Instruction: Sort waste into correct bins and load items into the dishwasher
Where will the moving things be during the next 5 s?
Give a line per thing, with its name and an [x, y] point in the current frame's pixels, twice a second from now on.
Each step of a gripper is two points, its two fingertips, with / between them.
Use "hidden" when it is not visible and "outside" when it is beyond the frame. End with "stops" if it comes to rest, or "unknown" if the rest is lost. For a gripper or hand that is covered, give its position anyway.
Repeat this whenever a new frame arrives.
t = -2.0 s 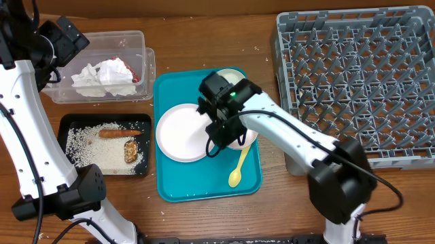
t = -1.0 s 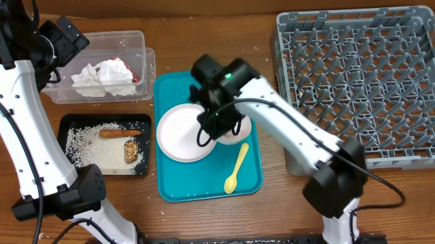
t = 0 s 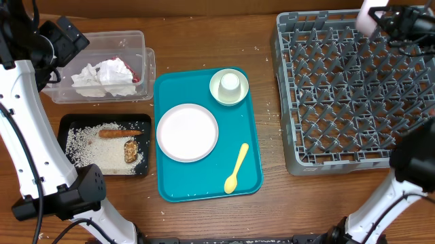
pink bowl: [371, 15] [369, 23] [367, 30] [365, 38] [373, 54] [378, 67] stops
white cup: [230, 85] [230, 85] [230, 85] [230, 85] [230, 85] [230, 85] [230, 85] [230, 85] [239, 80] [283, 57] [328, 35]
robot's right gripper: [370, 11]/[370, 11] [376, 23]/[376, 23] [391, 26]/[391, 26] [367, 29]/[367, 29] [411, 33]/[409, 43] outside [286, 21]/[319, 28] [218, 79]/[249, 75] [221, 85]/[244, 82] [225, 74]/[245, 72] [337, 18]/[361, 26]

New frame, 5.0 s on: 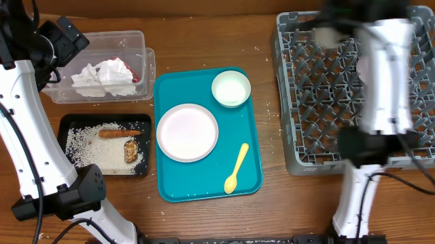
white cup: [328, 35] [376, 69] [423, 104] stops
white bowl: [231, 89] [231, 89] [231, 89] [231, 89] [231, 89] [231, 84] [232, 73] [270, 56] [333, 68] [361, 80] [369, 98]
robot's right gripper: [337, 18]/[361, 26] outside [430, 75]/outside [370, 32]/[395, 51] [216, 62]/[238, 59] [211, 92]/[226, 90] [214, 79]/[214, 79] [300, 21]/[300, 21] [347, 49]/[347, 50] [378, 67]/[378, 67] [403, 75]/[403, 82]

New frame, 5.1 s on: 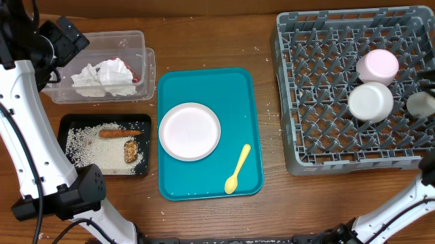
robot's right gripper: [421, 74]/[422, 84] [417, 51]/[428, 64] [378, 91]/[378, 91] [379, 85]/[379, 85] [385, 83]/[385, 83] [378, 92]/[378, 92] [399, 106]/[399, 106] [318, 48]/[341, 59] [222, 87]/[246, 85] [211, 118]/[228, 114] [217, 121]/[222, 120]

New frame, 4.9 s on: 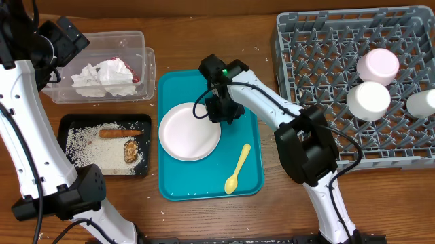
pink plate: [190, 131] [192, 126] [268, 68] [344, 17] [342, 25] [341, 26] [343, 28] [352, 29] [354, 28] [352, 28] [350, 28]
robot's right gripper: [215, 121]/[224, 119] [222, 119]/[222, 119] [305, 44]/[305, 44] [389, 21]/[389, 21] [376, 29]/[376, 29] [376, 27]/[376, 27] [364, 36]/[371, 36] [355, 28]/[365, 29] [351, 14]/[370, 17] [336, 30]/[336, 30] [332, 34]/[332, 34]

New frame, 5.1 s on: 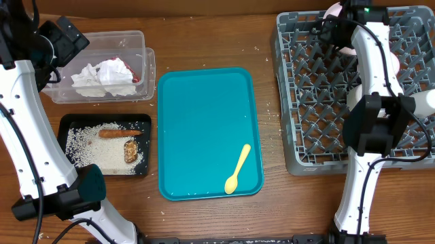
pink plate: [349, 28] [347, 25] [342, 22] [337, 23] [334, 28] [334, 31] stops
robot's right gripper: [331, 38]/[331, 38] [329, 46]/[329, 46] [333, 52]/[333, 52] [327, 54]/[327, 54] [319, 47]/[335, 51] [330, 37]/[350, 46] [347, 37]/[362, 49] [344, 38]/[358, 50] [350, 40]/[365, 53] [349, 47]/[359, 56] [362, 50]/[362, 50]

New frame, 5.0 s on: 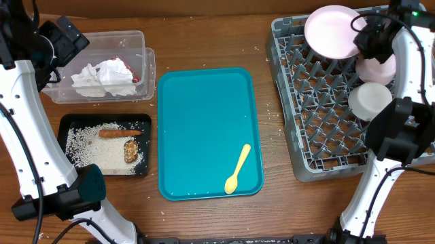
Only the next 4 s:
pink plate: [336, 32] [364, 30] [351, 24] [336, 26] [331, 36] [331, 40] stops
robot's right gripper: [362, 50]/[362, 50] [405, 45]/[405, 45] [383, 28]/[383, 28] [370, 27]/[371, 27] [363, 31]/[364, 31] [329, 39]/[368, 42] [269, 80]/[298, 88] [229, 142]/[258, 148] [226, 164]/[252, 171]

